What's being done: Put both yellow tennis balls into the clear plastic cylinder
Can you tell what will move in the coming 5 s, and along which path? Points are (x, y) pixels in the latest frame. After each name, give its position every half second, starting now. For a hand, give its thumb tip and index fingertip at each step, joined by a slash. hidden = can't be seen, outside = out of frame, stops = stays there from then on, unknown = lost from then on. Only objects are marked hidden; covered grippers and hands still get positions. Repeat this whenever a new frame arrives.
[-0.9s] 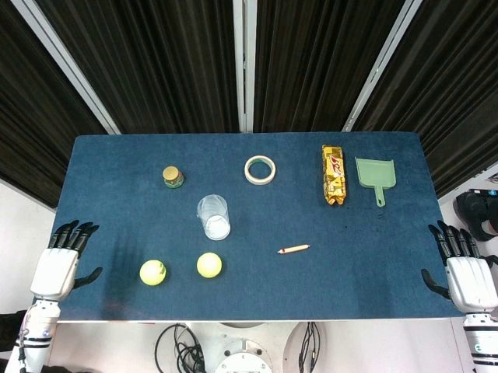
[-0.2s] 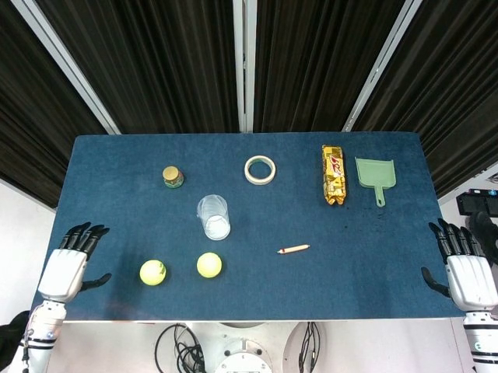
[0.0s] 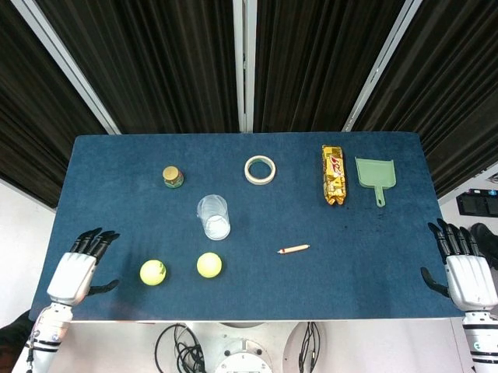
yellow tennis ball: (153, 273) (153, 273) (153, 273) (152, 272) (154, 255) (189, 219) (205, 208) (211, 219) (214, 224) stops
left robot hand: (118, 281)/(120, 235) (140, 294)/(149, 246) (155, 297)/(164, 252) (153, 288)/(160, 262) (158, 270)/(162, 244) (194, 234)/(199, 208) (211, 223)/(215, 197) (213, 222)/(221, 178) (206, 246)/(215, 219) (193, 282)/(203, 258) (200, 288)/(222, 252)

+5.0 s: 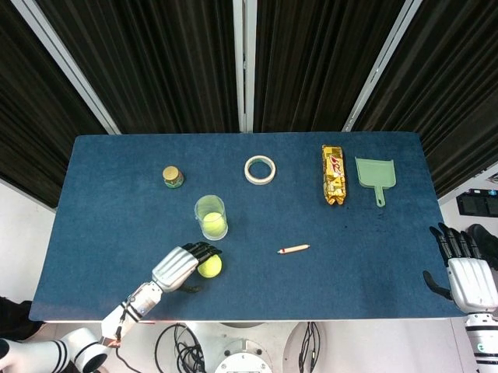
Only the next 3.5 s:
yellow tennis ball: (209, 265) (207, 266) (206, 260) (208, 225) (208, 206) (209, 211) (211, 215) (211, 214)
left robot hand: (200, 288)/(222, 252) (205, 281)/(217, 260) (205, 275)/(216, 253) (210, 241)/(216, 216) (212, 221)/(217, 192) (210, 224)/(217, 184) (178, 236)/(186, 190) (132, 251)/(142, 211)

